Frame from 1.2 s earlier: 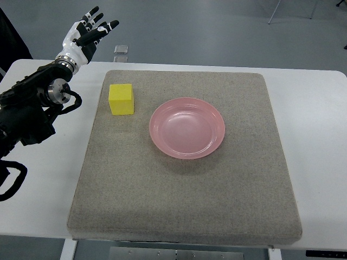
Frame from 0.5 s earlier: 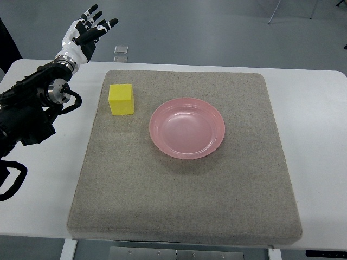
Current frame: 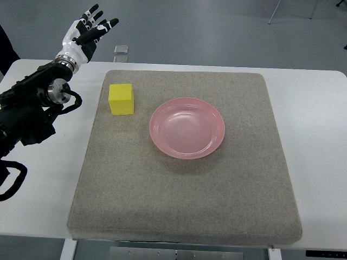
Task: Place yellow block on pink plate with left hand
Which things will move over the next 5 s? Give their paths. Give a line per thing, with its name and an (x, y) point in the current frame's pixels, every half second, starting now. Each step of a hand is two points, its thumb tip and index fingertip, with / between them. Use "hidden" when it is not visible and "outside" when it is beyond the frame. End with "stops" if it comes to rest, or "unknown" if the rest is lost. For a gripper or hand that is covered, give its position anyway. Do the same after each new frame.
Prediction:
yellow block: (121, 99) (121, 99) (121, 99) (121, 99) (121, 99) (121, 99) (121, 99) (120, 100) (116, 93) (125, 70) (162, 71)
black and white robot hand: (118, 20)/(98, 5) (131, 32)/(115, 10) (145, 44)/(133, 15) (141, 65)/(146, 28) (128, 91)/(147, 55) (122, 105)/(143, 73) (119, 112)/(140, 81) (118, 112)/(135, 90) (117, 101)/(129, 85) (126, 78)/(137, 62) (161, 80)/(175, 63)

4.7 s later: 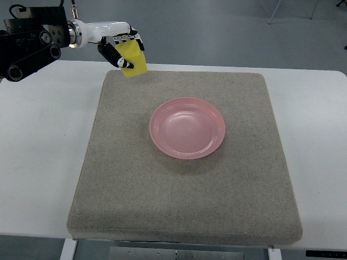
yellow block: (131, 58) (181, 79) (180, 95) (180, 112) (179, 116) (180, 117) (182, 118) stops
black and white robot hand: (133, 67)/(143, 50) (179, 89)/(195, 71) (178, 105)/(195, 90) (177, 121)/(194, 108) (177, 125)/(194, 113) (178, 126)/(194, 114) (176, 124)/(193, 110) (161, 106)/(177, 84) (145, 89)/(162, 57) (128, 74)/(133, 36) (119, 59)/(112, 30)

